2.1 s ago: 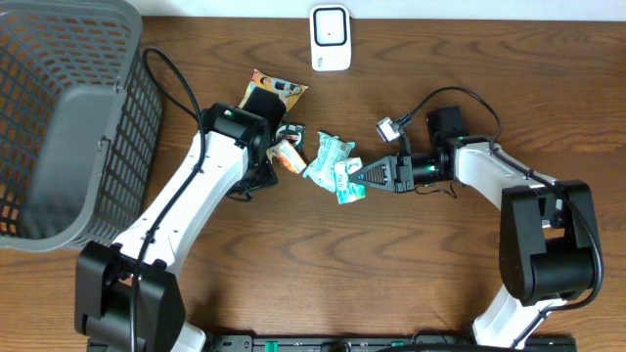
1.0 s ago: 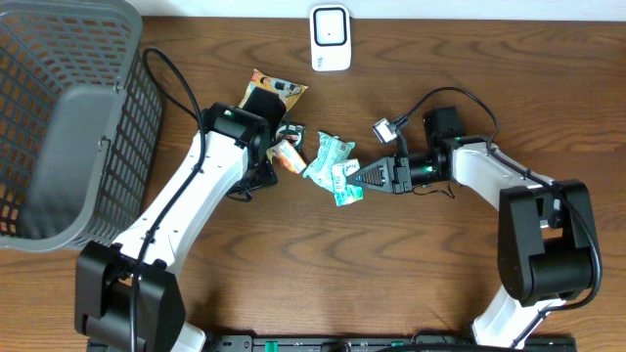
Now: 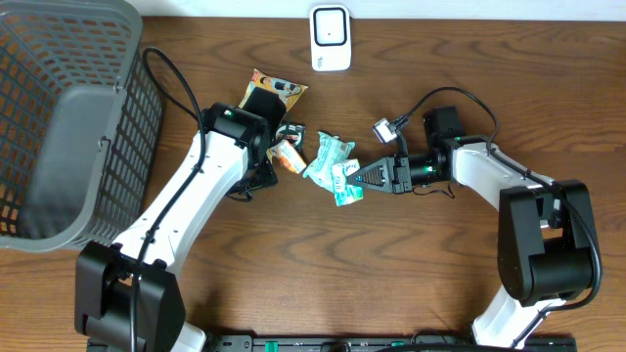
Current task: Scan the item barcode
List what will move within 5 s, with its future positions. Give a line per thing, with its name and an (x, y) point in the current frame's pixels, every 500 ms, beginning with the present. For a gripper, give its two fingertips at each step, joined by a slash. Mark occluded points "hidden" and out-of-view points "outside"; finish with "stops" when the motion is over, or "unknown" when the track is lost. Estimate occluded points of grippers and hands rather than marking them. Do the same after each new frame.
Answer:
small green and white tissue pack: (346, 182) (346, 182) (344, 184) (344, 184) (344, 186) (373, 153) (356, 42) hidden hidden hidden hidden
robot's right gripper: (349, 179)/(349, 179) (349, 179)/(349, 179) (347, 181)/(347, 181) (347, 181)/(347, 181) (346, 184)/(346, 184) (377, 143)/(377, 143) (364, 41)/(364, 41) outside (326, 19)/(326, 19) (340, 20)/(340, 20) (480, 49)/(480, 49)

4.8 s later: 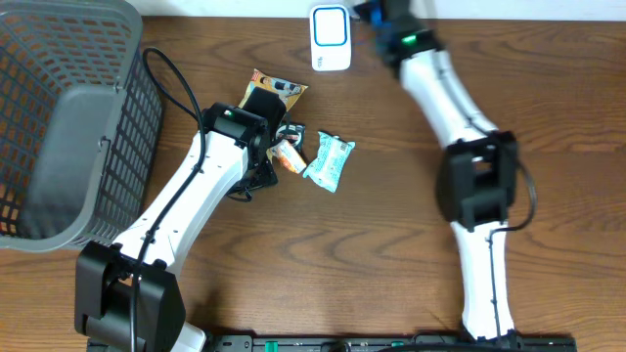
light teal wipes packet: (329, 161) (329, 161) (329, 161) (329, 161) (329, 161) (329, 161) (329, 161) (329, 161) (336, 165) (356, 163) (371, 160)
robot's right gripper: (406, 32)/(406, 32) (547, 73)/(553, 72) (530, 84)/(576, 86) (420, 81)/(436, 90) (327, 140)/(340, 142) (328, 162)/(342, 161) (350, 144)/(366, 143) (315, 142)/(333, 143) (321, 161)/(340, 160) (363, 163)/(372, 163) (362, 152)/(362, 152)

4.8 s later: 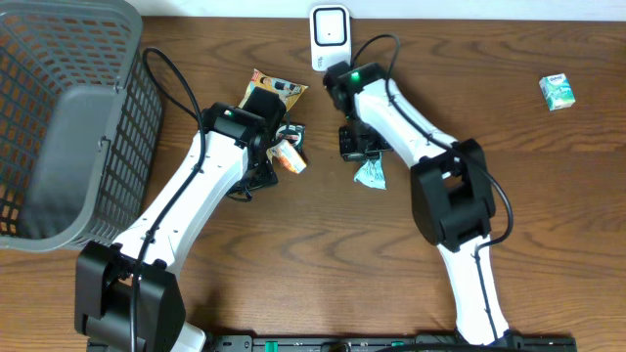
light teal wipes packet: (371, 159) (372, 160) (374, 160) (374, 159) (373, 157) (372, 155) (367, 137) (368, 131) (365, 144) (364, 152) (364, 152)
robot's right gripper: (368, 162)/(368, 162) (354, 135)/(354, 135) (379, 155)/(391, 162) (391, 141)/(413, 146) (378, 163)/(386, 164) (373, 154)/(373, 154) (370, 105)/(370, 105) (371, 135)/(372, 135) (370, 143)/(384, 142) (343, 147)/(356, 143) (355, 159)/(369, 155)

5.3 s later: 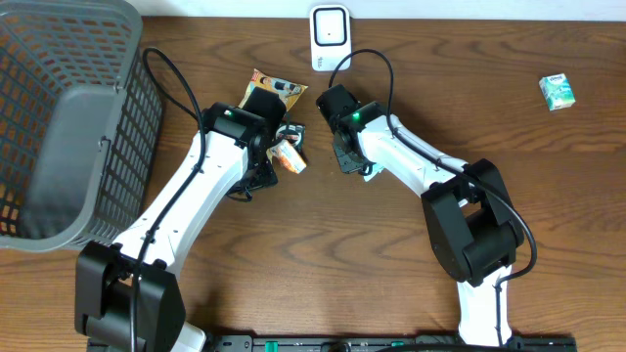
light teal wipes packet: (364, 154) (366, 156) (366, 156) (366, 156) (364, 156) (369, 153) (387, 137) (381, 140) (379, 164) (376, 167) (375, 167)
robot's right gripper: (364, 157)/(364, 157) (350, 149)/(350, 149) (358, 152)/(376, 151) (366, 144)/(400, 144) (360, 154)/(379, 157) (367, 156)/(367, 156) (392, 130)/(392, 130) (398, 147)/(398, 147) (370, 165)/(384, 160) (371, 168)/(385, 163) (366, 154)/(383, 151)

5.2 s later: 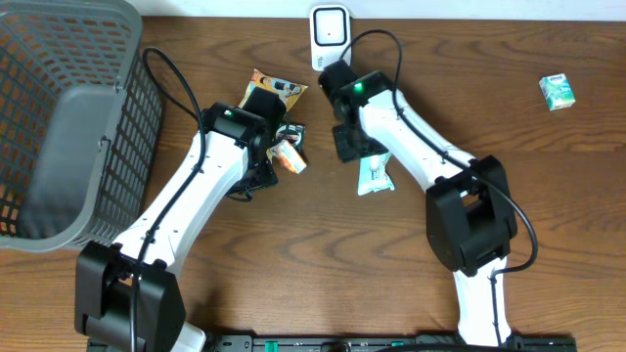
light teal wipes packet: (375, 167) (377, 166) (373, 162) (383, 165) (397, 169) (401, 170) (392, 166) (383, 162) (338, 108) (334, 107) (342, 124)
robot's right gripper: (350, 156)/(370, 152) (355, 170)/(376, 164) (367, 165)/(367, 165) (360, 143)/(360, 143) (396, 165)/(400, 170) (417, 159)/(434, 174) (400, 175)/(403, 176) (386, 162)/(386, 162) (346, 110)/(346, 110) (345, 108)/(345, 108) (351, 122)/(351, 122)

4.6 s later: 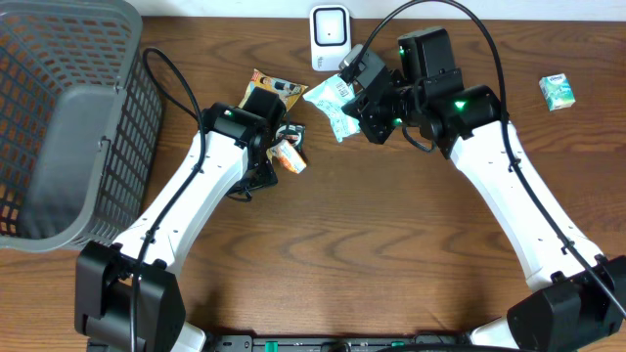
light teal wipes packet: (335, 107) (343, 128) (355, 151) (363, 170) (362, 170) (360, 166) (359, 163) (359, 163) (362, 160) stops
robot's right gripper: (345, 108)/(345, 108) (353, 130)/(353, 130) (360, 168)/(369, 161) (353, 169)/(384, 166) (356, 184)/(379, 194) (361, 173)/(380, 185) (376, 158)/(392, 172) (353, 186)/(357, 189) (374, 171)/(381, 177) (362, 146)/(394, 166) (365, 148)/(396, 161)

